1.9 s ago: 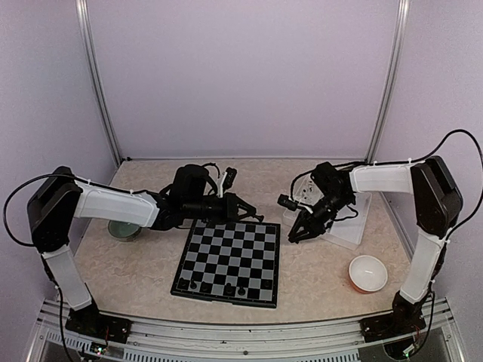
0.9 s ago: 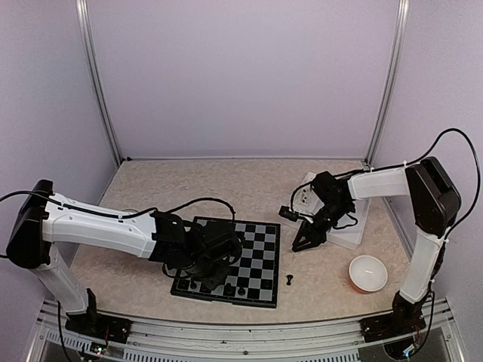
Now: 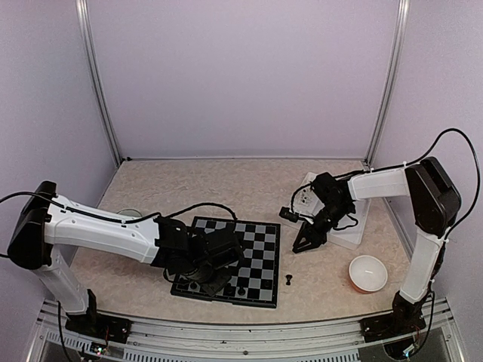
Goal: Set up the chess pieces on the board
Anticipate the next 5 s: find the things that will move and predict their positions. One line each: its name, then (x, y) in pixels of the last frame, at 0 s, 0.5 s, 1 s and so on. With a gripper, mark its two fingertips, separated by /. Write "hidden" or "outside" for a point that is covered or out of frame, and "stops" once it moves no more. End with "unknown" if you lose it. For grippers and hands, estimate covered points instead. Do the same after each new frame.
black chess rook: (288, 280) (288, 280) (288, 280) (288, 280) (288, 280) (287, 280) (286, 266) (271, 236) hidden hidden hidden
robot's left gripper: (217, 277)/(220, 280) (216, 278)/(222, 284) (213, 259)/(225, 268) (216, 204)/(230, 207) (218, 206)/(231, 208) (216, 208)/(229, 209) (216, 206)/(228, 207) (257, 207)/(270, 210) (269, 222)/(279, 225) (267, 228)/(274, 230) (269, 228)/(272, 229)
robot's right gripper: (294, 251)/(295, 247) (294, 251)/(295, 247) (297, 248)/(296, 242) (292, 265)/(288, 256) (295, 280)/(288, 270) (291, 282)/(286, 276) (292, 275)/(290, 271) (275, 233)/(274, 230) stops

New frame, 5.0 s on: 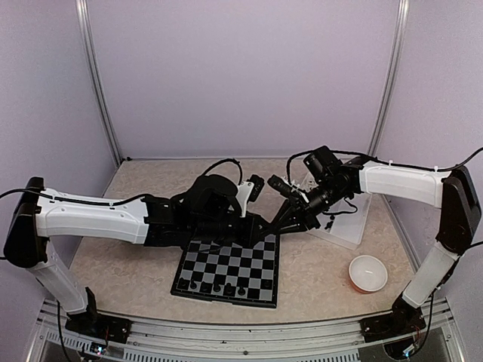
black chess rook: hidden (271, 239) hidden hidden hidden hidden hidden (263, 293) stops
robot's left gripper: (269, 228)/(272, 229) (267, 238)/(269, 239) (267, 289)/(268, 291) (263, 293)/(264, 295) (264, 291)/(266, 293) (263, 291)/(266, 295) (262, 290)/(267, 296) (258, 240)/(268, 248) (254, 224)/(263, 231) (252, 228)/(261, 235) (251, 228)/(261, 235)
robot's right gripper: (274, 232)/(272, 228) (310, 223)/(309, 213) (316, 225)/(318, 214) (316, 225)/(318, 215) (316, 226)/(318, 216) (315, 227)/(317, 216) (315, 227)/(317, 216) (316, 197)/(321, 188) (336, 188)/(342, 184) (337, 182)/(343, 179) (336, 184)/(340, 182)

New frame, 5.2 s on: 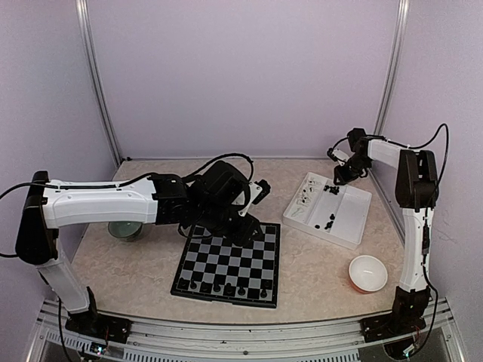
black chess pawn: (336, 189) (336, 189) (336, 189) (335, 189) (334, 189) (334, 189) (333, 188) (324, 193) (283, 243) (256, 277) (256, 282)
robot's left gripper: (251, 228)/(261, 235) (252, 230)/(261, 237) (250, 233)/(260, 240) (250, 233)/(259, 240) (250, 233)/(259, 240) (250, 233)/(259, 240) (250, 233)/(259, 239) (230, 214)/(240, 220) (177, 185)/(187, 188) (175, 181)/(185, 183) (175, 180)/(185, 182)
robot's right gripper: (335, 184)/(341, 181) (337, 178)/(342, 176) (336, 187)/(341, 185) (335, 187)/(339, 185) (335, 187)/(339, 186) (335, 188)/(338, 187) (337, 188)/(338, 187) (322, 189)/(323, 188) (265, 238)/(265, 236) (258, 279)/(257, 276) (257, 284)/(255, 279)

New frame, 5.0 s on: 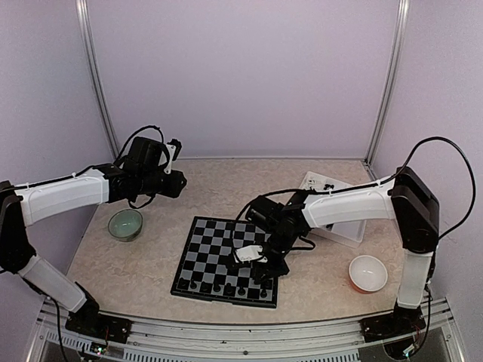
black chess pawn: (256, 282) (254, 281) (253, 281) (252, 276) (252, 272) (253, 277) (254, 281) stops
robot's right gripper: (257, 284)/(255, 279) (255, 283)/(253, 276) (253, 283)/(250, 275) (253, 268)/(253, 265) (253, 273)/(252, 268) (254, 279)/(252, 274) (255, 283)/(253, 278) (256, 286)/(253, 278) (274, 228)/(273, 220) (331, 185)/(335, 181) (331, 192)/(336, 189)

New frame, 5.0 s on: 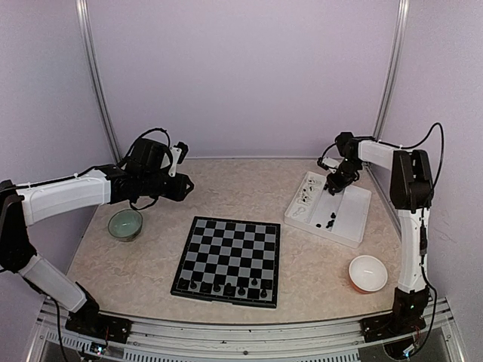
small black chess piece: (332, 192) (331, 192) (326, 187) (307, 173) hidden hidden hidden hidden (250, 243) (250, 291) (253, 293)
robot's left gripper: (183, 184)/(193, 187) (183, 184)/(193, 187) (196, 189)/(206, 192) (247, 172)/(260, 177) (279, 160)/(292, 167) (288, 158)/(302, 167) (290, 158)/(292, 160) (282, 158)/(283, 159) (255, 235)/(257, 236) (247, 294)/(248, 294) (250, 292)/(252, 293)
robot's right gripper: (331, 192)/(336, 189) (329, 193)/(332, 191) (329, 183)/(331, 181) (306, 169)/(306, 170) (297, 155)/(295, 157) (294, 155)/(293, 157) (294, 153)/(292, 155) (315, 155)/(312, 158) (317, 178)/(318, 174) (317, 184)/(318, 180) (318, 185)/(317, 180)

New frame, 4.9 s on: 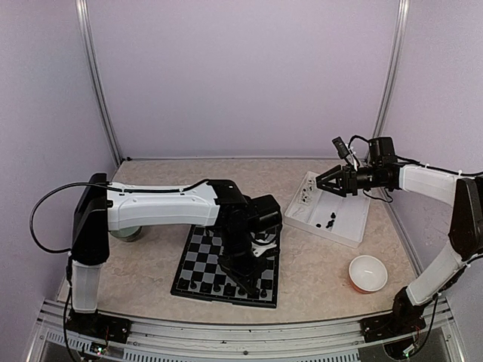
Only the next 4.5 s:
robot's left gripper: (250, 292)/(252, 293) (251, 290)/(252, 291) (249, 292)/(252, 293) (248, 291)/(255, 294) (261, 267)/(268, 270) (256, 194)/(268, 201) (251, 201)/(262, 209) stops
robot's right gripper: (318, 185)/(317, 180) (318, 186)/(317, 182) (319, 188)/(317, 183) (319, 188)/(317, 184) (319, 181)/(320, 176) (323, 184)/(329, 181) (323, 208)/(329, 203) (330, 226)/(333, 215) (329, 228)/(331, 221) (323, 218)/(325, 214)

